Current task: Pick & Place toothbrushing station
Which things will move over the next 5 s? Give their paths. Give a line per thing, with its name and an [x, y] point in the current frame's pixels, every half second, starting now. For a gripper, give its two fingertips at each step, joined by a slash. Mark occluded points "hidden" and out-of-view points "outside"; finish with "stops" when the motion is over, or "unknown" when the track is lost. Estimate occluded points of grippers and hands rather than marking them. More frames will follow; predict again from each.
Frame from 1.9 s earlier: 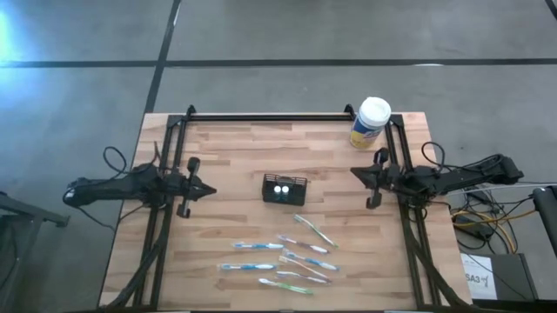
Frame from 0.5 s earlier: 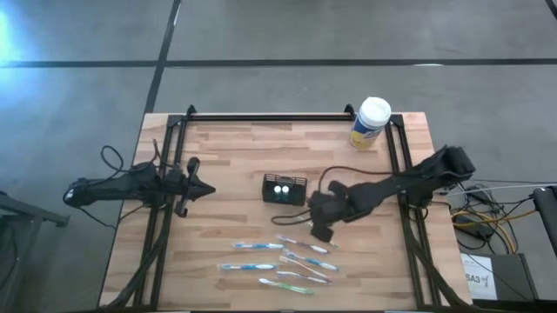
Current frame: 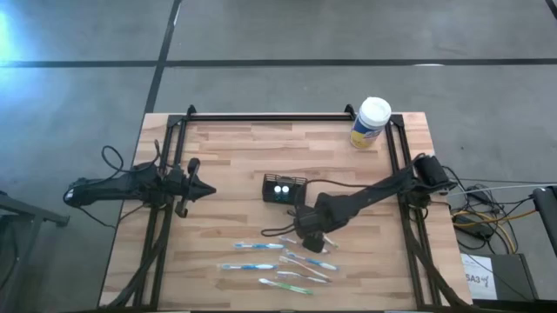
green wrapped toothbrush: [317, 231] [317, 231] [316, 229] [308, 227] [312, 221] [329, 208] [340, 200] [350, 191] [342, 176] [307, 171] [304, 174]
robot's right gripper: [310, 232]/[314, 219] [309, 230]/[313, 219] [311, 225]/[311, 224] [295, 230]/[295, 229] [296, 223]/[295, 223] [323, 206]/[322, 205] [347, 194]/[347, 193] [353, 188]/[353, 187] [340, 177]/[340, 176] [304, 168]/[305, 167] [303, 173]/[303, 172]

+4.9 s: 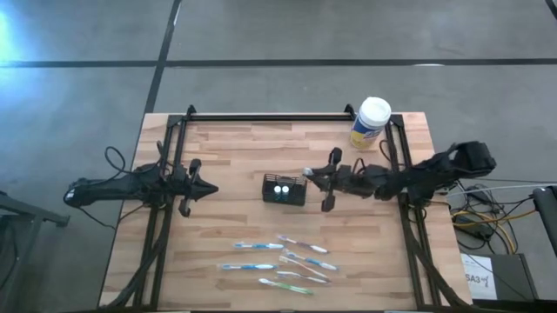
robot's right gripper: [303, 173]/[304, 172] [298, 176]/[298, 175] [296, 178]/[297, 177] [296, 181]/[296, 180] [296, 182]/[298, 178] [299, 180]/[302, 173] [324, 180]/[327, 171] [325, 218]/[327, 209] [302, 236]/[306, 226] [292, 242]/[294, 231] [293, 243]/[296, 233]

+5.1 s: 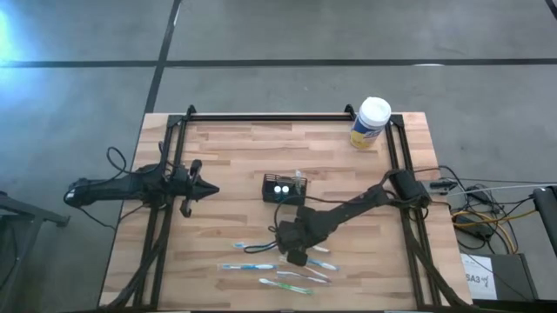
purple wrapped toothbrush: [305, 244] [306, 241] [307, 238] [307, 237] [307, 237] [307, 232] [313, 217] [332, 204] [354, 191] [359, 190] [356, 183]
robot's right gripper: [294, 243]/[296, 233] [298, 235]/[300, 226] [297, 241]/[298, 230] [295, 239]/[296, 227] [296, 239]/[297, 228] [295, 231]/[295, 231] [303, 216]/[303, 216] [331, 193]/[331, 192] [349, 187]/[349, 187] [355, 186]/[355, 185] [351, 180]/[351, 180]

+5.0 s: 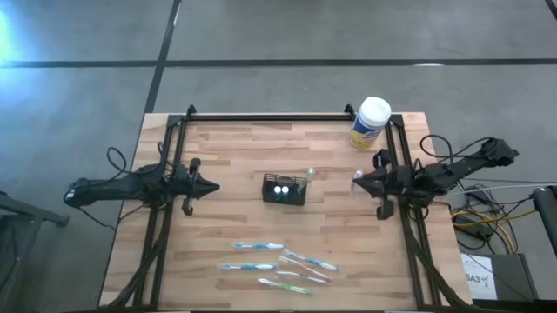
purple wrapped toothbrush: [356, 183] [319, 192] [301, 187] [298, 188] stops
robot's left gripper: [219, 187]/[219, 188] [219, 187]/[219, 188] [219, 187]/[219, 188] [219, 187]/[219, 189] [219, 188]/[219, 189] [219, 187]/[219, 188] [219, 186]/[219, 187] [219, 187]/[219, 187] [229, 201]/[229, 201] [236, 227]/[235, 237] [239, 244]/[236, 258]
robot's right gripper: [351, 180]/[351, 180] [314, 189]/[314, 189] [298, 182]/[298, 181] [295, 182]/[295, 181] [292, 186]/[292, 186] [292, 187]/[292, 187] [293, 191]/[295, 183] [304, 179]/[306, 169] [303, 192]/[303, 183] [302, 207]/[301, 198] [296, 217]/[294, 209]

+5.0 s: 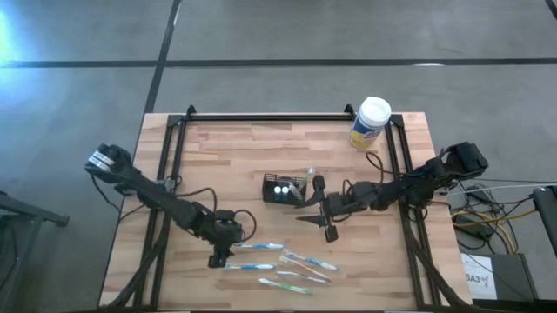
blue wrapped toothbrush: [259, 246] [259, 246] [259, 247] [258, 239] [255, 222] [254, 216] [254, 215] [254, 214] [251, 215] [251, 215] [266, 214]
robot's left gripper: [239, 244]/[236, 258] [243, 238]/[241, 253] [243, 242]/[243, 247] [241, 239]/[241, 239] [234, 212]/[234, 212] [235, 208]/[235, 209] [235, 208]/[235, 208] [236, 208]/[236, 209] [230, 202]/[230, 212] [217, 196]/[218, 211] [226, 197]/[228, 212]
robot's right gripper: [296, 217]/[294, 209] [295, 216]/[293, 208] [295, 217]/[293, 209] [292, 220]/[290, 212] [271, 224]/[271, 214] [259, 221]/[260, 206] [256, 217]/[257, 207] [258, 211]/[258, 210] [255, 215]/[255, 214] [251, 217]/[251, 217] [264, 214]/[264, 213]

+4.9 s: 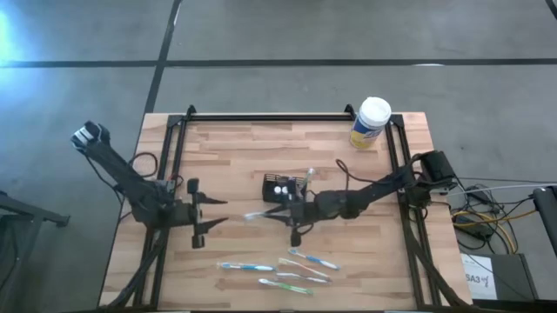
blue wrapped toothbrush: [266, 214] [267, 214] [268, 214] [266, 213] [253, 205] [239, 197] [216, 183] [207, 170] [221, 165] [252, 168] [265, 173]
robot's left gripper: [225, 201]/[226, 216] [242, 199]/[243, 214] [256, 204]/[256, 219] [262, 205]/[262, 216] [258, 210]/[258, 211] [233, 192]/[234, 193] [212, 180]/[212, 180] [203, 169]/[203, 170] [213, 165]/[213, 166] [252, 158]/[252, 159] [267, 164]/[267, 165]
robot's right gripper: [264, 214]/[264, 214] [264, 214]/[264, 213] [264, 214]/[264, 214] [264, 215]/[264, 214] [264, 216]/[264, 213] [269, 216]/[269, 210] [296, 214]/[296, 211] [330, 204]/[330, 202] [329, 198]/[329, 198] [321, 202]/[321, 202] [322, 202]/[322, 202]

